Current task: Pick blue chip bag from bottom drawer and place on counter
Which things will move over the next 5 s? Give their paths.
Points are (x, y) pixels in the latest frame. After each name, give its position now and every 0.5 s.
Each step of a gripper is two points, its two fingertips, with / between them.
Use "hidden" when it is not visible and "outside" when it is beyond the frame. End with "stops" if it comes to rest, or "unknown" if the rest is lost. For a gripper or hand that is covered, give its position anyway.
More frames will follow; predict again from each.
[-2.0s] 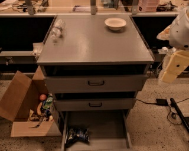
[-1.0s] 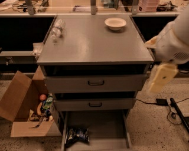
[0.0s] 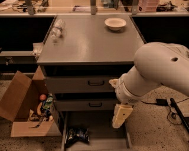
gripper: (109, 81)/(115, 127) (105, 87)/(108, 130) (101, 91)/(102, 133) (99, 96)/(100, 134) (97, 104)/(97, 137) (94, 112)/(93, 140) (90, 119)/(88, 144) (89, 119)/(86, 144) (86, 121)/(82, 145) (81, 122)/(77, 145) (80, 123)/(75, 145)

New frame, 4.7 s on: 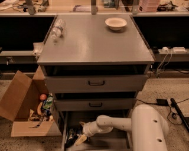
blue chip bag: (77, 136) (77, 136) (77, 136) (77, 136) (79, 132) (82, 129) (83, 128) (84, 127) (85, 125) (88, 123) (89, 123)
gripper: (80, 122)/(75, 145) (81, 124)/(75, 146) (82, 126)/(77, 144) (81, 129)/(77, 139) (82, 128)/(80, 136) (85, 125)/(83, 134) (88, 124)/(85, 133) (88, 123)/(86, 132) (90, 119)/(89, 130) (92, 115)/(92, 128) (93, 115)/(94, 128)

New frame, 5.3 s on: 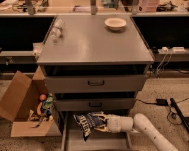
blue chip bag: (89, 123) (96, 114) (99, 108) (101, 103) (103, 98) (112, 74) (118, 53) (117, 51) (116, 44) (106, 31) (101, 27)
gripper: (94, 115)/(94, 128) (100, 105)/(102, 120) (104, 98)/(106, 114) (106, 93)/(108, 109) (109, 87)/(111, 104) (118, 64)/(119, 81) (125, 42)/(124, 60) (123, 40)/(123, 58) (122, 34)/(122, 52) (113, 22)/(111, 39) (108, 18)/(106, 34)

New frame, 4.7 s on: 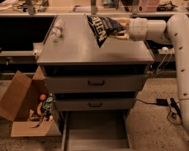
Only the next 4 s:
blue chip bag: (103, 27) (100, 27) (97, 30) (97, 32) (97, 34) (96, 37) (96, 44) stops
gripper: (110, 19)/(108, 36) (107, 18)/(105, 33) (105, 21)/(102, 36) (104, 23)/(102, 37) (104, 25)/(102, 39) (104, 23)/(103, 42) (104, 14)/(107, 50) (105, 12)/(108, 49) (110, 5)/(112, 45)

